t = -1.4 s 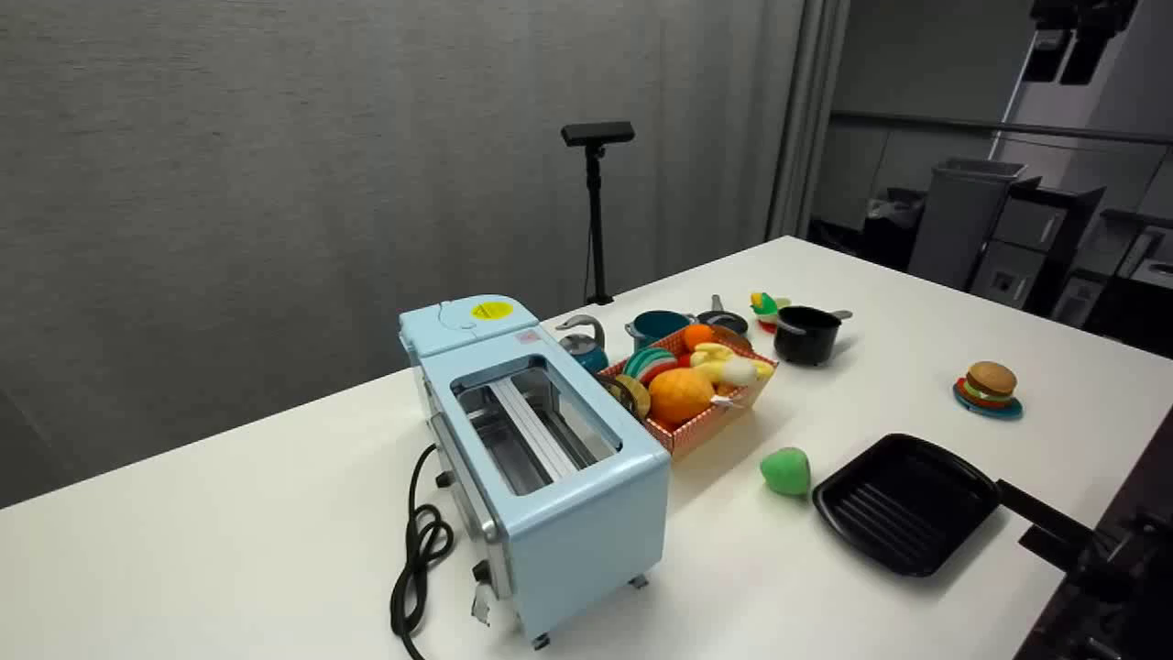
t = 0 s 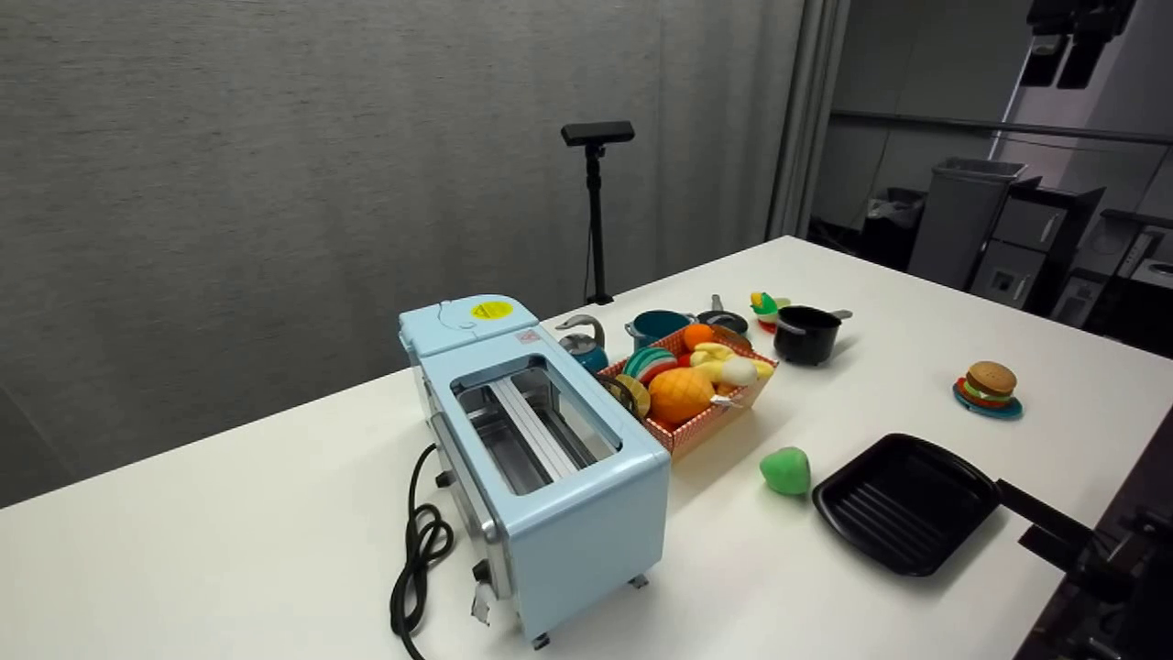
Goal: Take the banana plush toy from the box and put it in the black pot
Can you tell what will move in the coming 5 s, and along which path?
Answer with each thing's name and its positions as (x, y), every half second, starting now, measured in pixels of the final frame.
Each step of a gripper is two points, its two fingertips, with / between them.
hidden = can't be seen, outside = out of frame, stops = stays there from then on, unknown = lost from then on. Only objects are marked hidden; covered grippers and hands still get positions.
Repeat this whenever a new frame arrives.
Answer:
gripper: (1073, 86)/(1039, 85) (1073, 86)/(1039, 85) (1073, 86)/(1039, 85) (1072, 87)/(1037, 87) (1050, 79)/(1013, 80) (1018, 86)/(979, 88) (997, 100)/(954, 104) (971, 103)/(927, 108) (966, 108)/(922, 112) (909, 197)/(868, 209) (876, 292)/(837, 315)

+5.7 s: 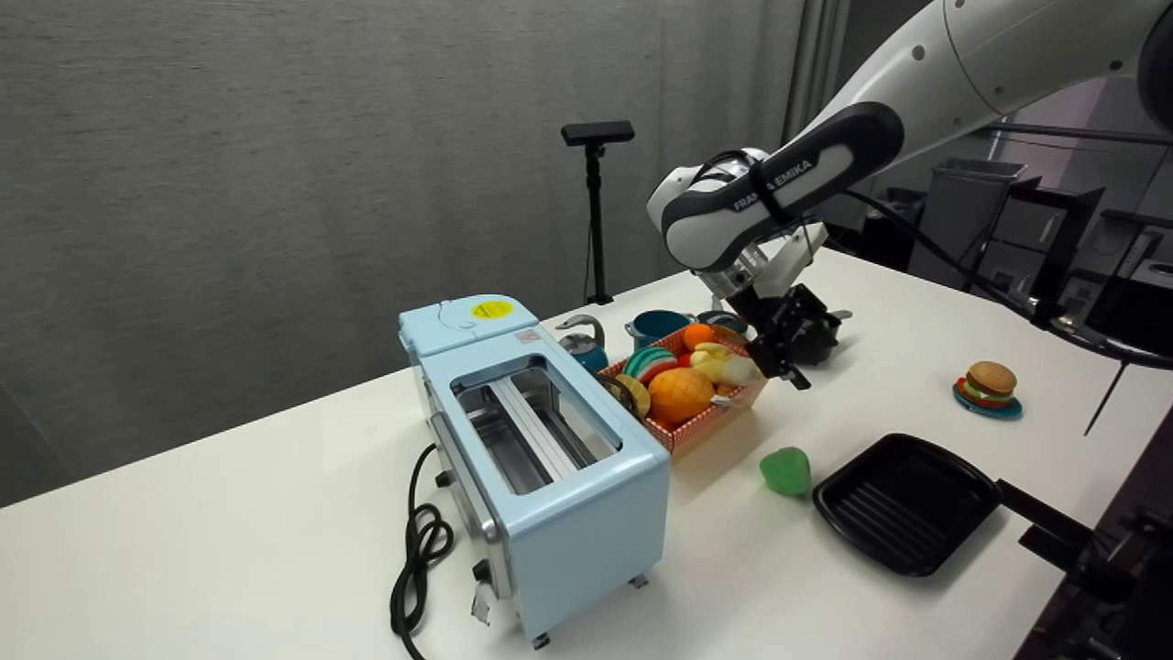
gripper: (833, 345)/(808, 385) (810, 322)/(787, 360) (781, 310)/(761, 347) (765, 329)/(749, 366) (756, 338)/(743, 375) (742, 333)/(730, 368) (721, 333)/(710, 367) (721, 335)/(709, 374) (722, 338)/(711, 374) (723, 355)/(718, 368) (718, 353)/(717, 356)

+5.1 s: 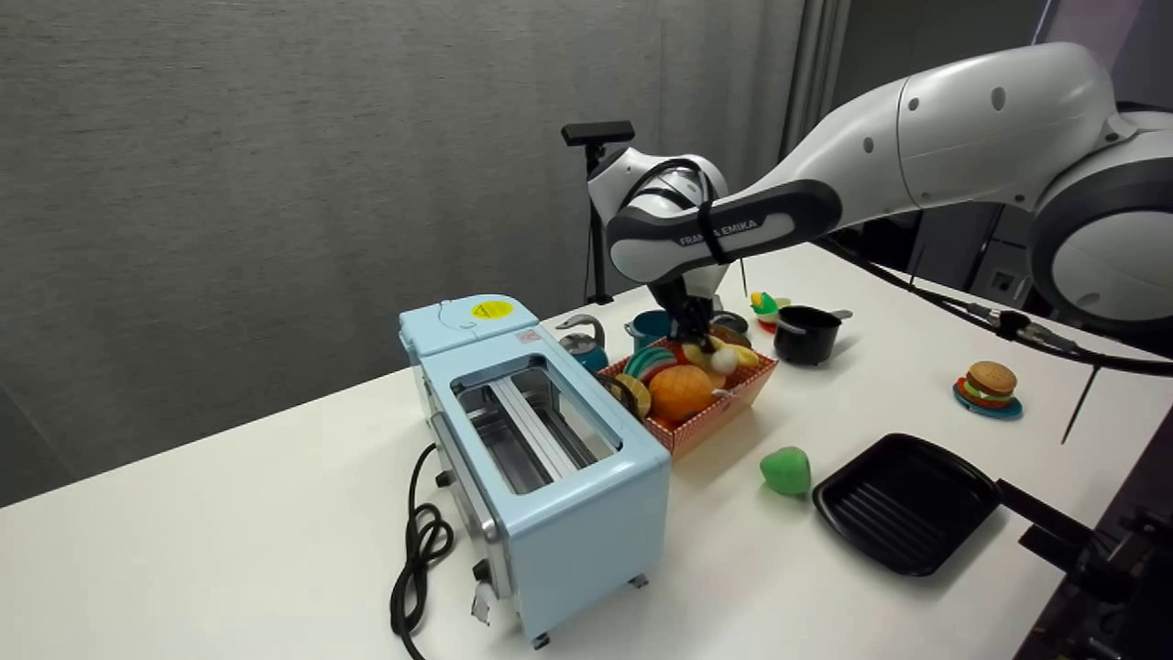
yellow banana plush toy: (720, 356) (702, 327) (706, 312) (718, 305) (723, 303) (720, 309) (718, 308) (722, 302) (731, 294) (741, 288) (752, 290)
small orange toy fruit: (702, 334) (698, 311) (687, 308) (649, 313) (619, 311) stops
gripper: (712, 346)/(711, 348) (695, 315)/(694, 317) (699, 297)/(697, 299) (716, 289)/(715, 291) (718, 287)/(717, 289) (715, 297)/(714, 299) (715, 294)/(713, 296) (719, 285)/(717, 287) (731, 274)/(729, 275) (741, 275)/(739, 276) (753, 277)/(751, 278)

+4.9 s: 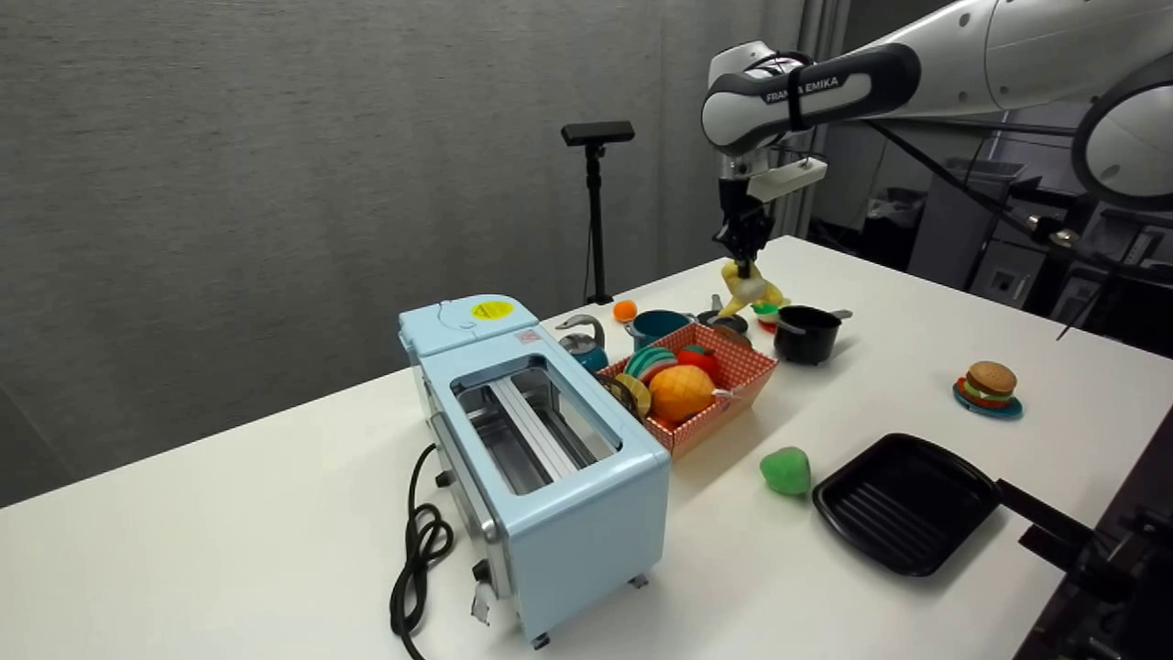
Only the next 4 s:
yellow banana plush toy: (750, 288) (757, 295) (767, 297) (789, 298) (811, 302) (831, 301) (856, 326) (858, 381) (858, 381)
gripper: (750, 275)/(748, 276) (757, 282)/(755, 283) (768, 283)/(765, 284) (789, 284)/(787, 285) (810, 289)/(808, 289) (831, 285)/(829, 285) (855, 285)/(832, 289) (869, 288)/(831, 296) (873, 292)/(836, 301)

